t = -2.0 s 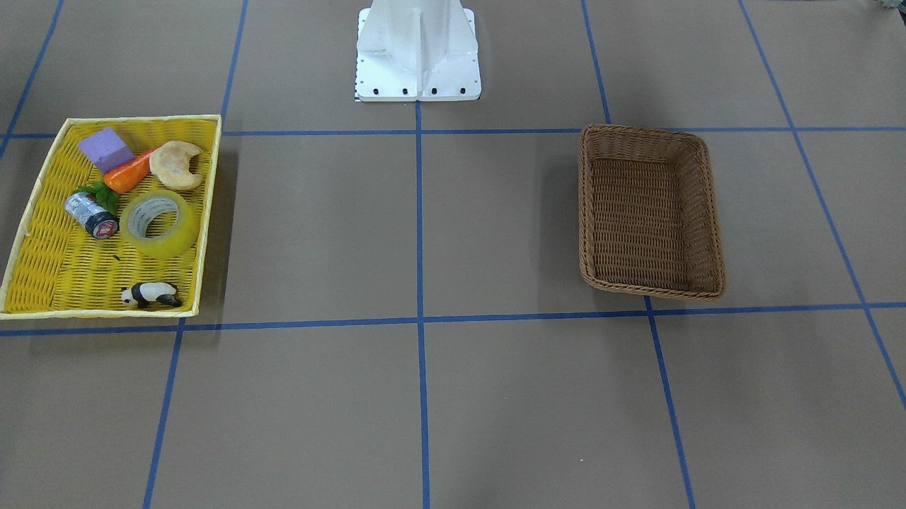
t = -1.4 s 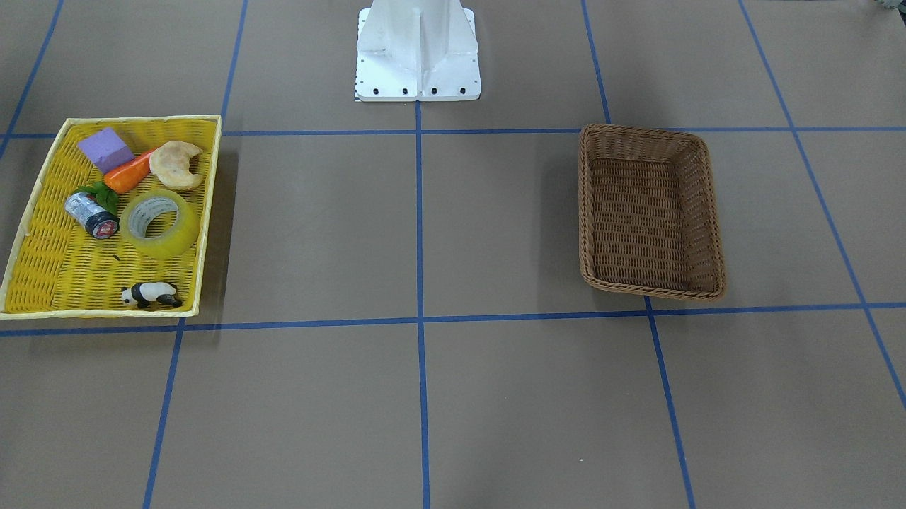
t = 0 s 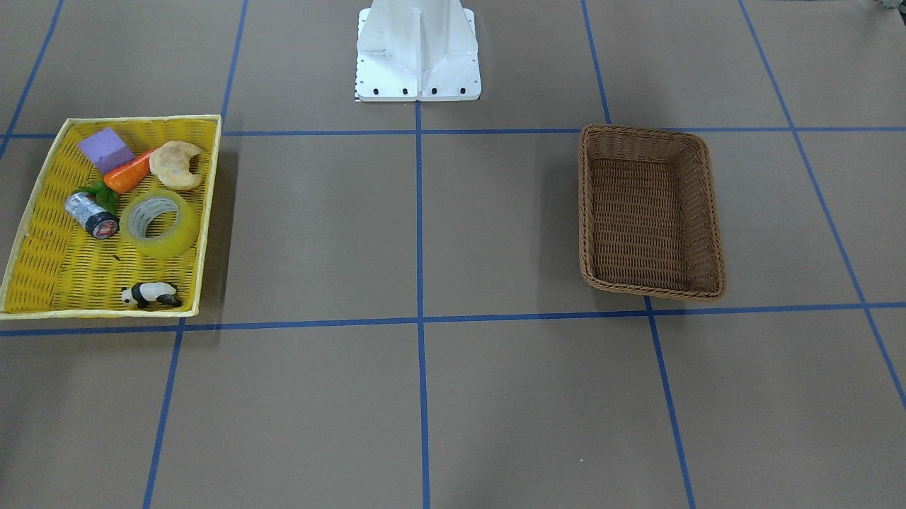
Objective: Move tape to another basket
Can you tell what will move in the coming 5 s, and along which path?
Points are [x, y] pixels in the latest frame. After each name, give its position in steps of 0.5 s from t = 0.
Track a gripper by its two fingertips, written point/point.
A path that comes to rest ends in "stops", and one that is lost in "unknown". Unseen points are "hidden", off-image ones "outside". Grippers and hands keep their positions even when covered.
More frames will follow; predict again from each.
yellow tape roll: [159, 223] [159, 223] [159, 223] [159, 223] [159, 223] [156, 223] [149, 221] [142, 219] [185, 242] [258, 275] [318, 293]
robot's left gripper: outside outside outside outside outside outside outside outside outside outside [870, 288]/[800, 253]
robot's right gripper: outside [47, 226]/outside [136, 225]/[78, 245] [152, 226]/[102, 245] [152, 236]/[111, 254] [151, 234]/[132, 243] [142, 222]/[130, 227] [113, 225]/[100, 231] [161, 261]/[147, 267] [244, 290]/[230, 296] [308, 314]/[294, 319]

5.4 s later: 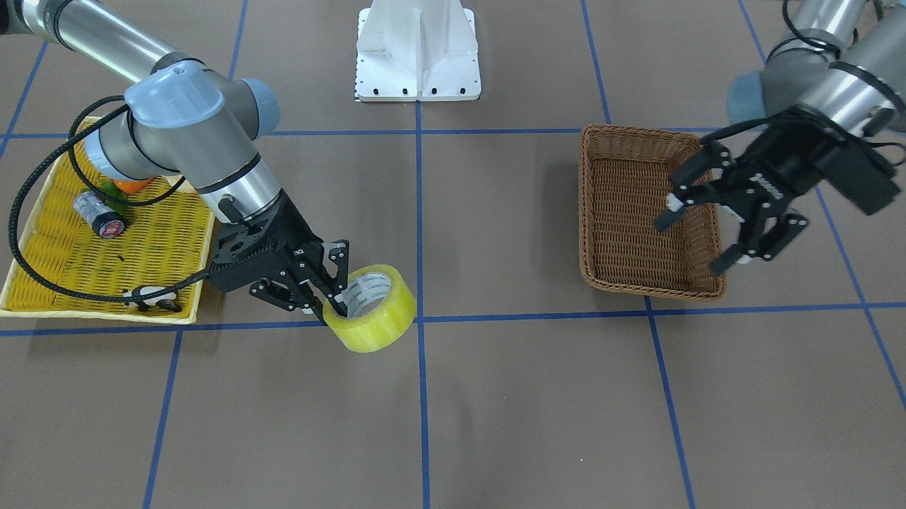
yellow tape roll: [369, 308] [413, 275] [456, 242] [465, 224] [469, 219] [473, 216] [477, 213] [495, 209] [532, 195] [583, 174] [622, 187]
robot's left gripper: [701, 272]/[645, 229] [570, 242]/[523, 189] [541, 247]/[495, 196] [536, 251]/[490, 203] [526, 245]/[481, 199] [504, 235]/[476, 206] [507, 235]/[481, 208] [525, 230]/[501, 206] [570, 211]/[551, 194] [641, 181]/[626, 166] [680, 206]/[667, 193]
robot's right gripper: [347, 318]/[333, 324] [388, 299]/[374, 306] [429, 258]/[417, 266] [441, 237]/[429, 246] [447, 233]/[435, 242] [453, 221]/[427, 240] [428, 203]/[379, 242] [325, 279]/[267, 304] [139, 327]/[68, 347] outside outside

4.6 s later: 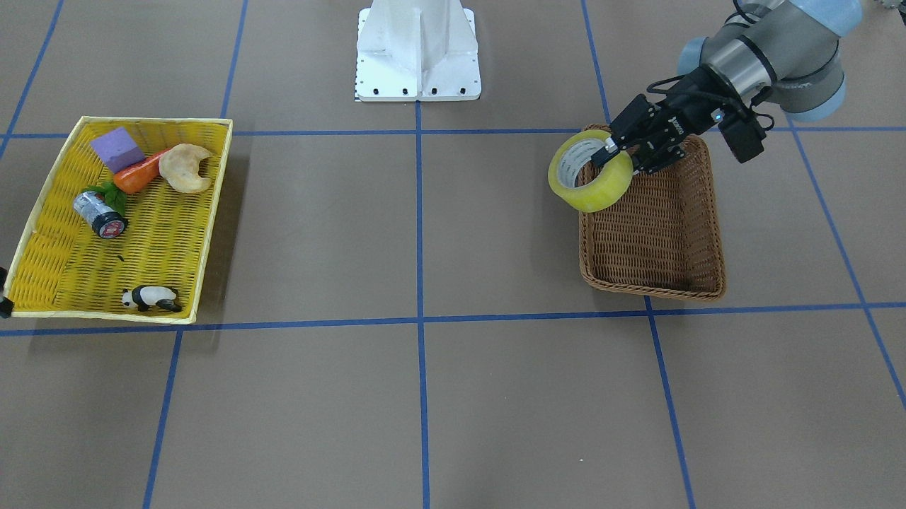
yellow tape roll: [590, 171] [628, 190] [657, 205] [665, 212] [674, 218] stops
robot's left gripper: [649, 180]/[634, 165] [683, 209]/[670, 196] [730, 229]/[712, 214] [845, 237]/[815, 215] outside outside outside outside outside outside outside

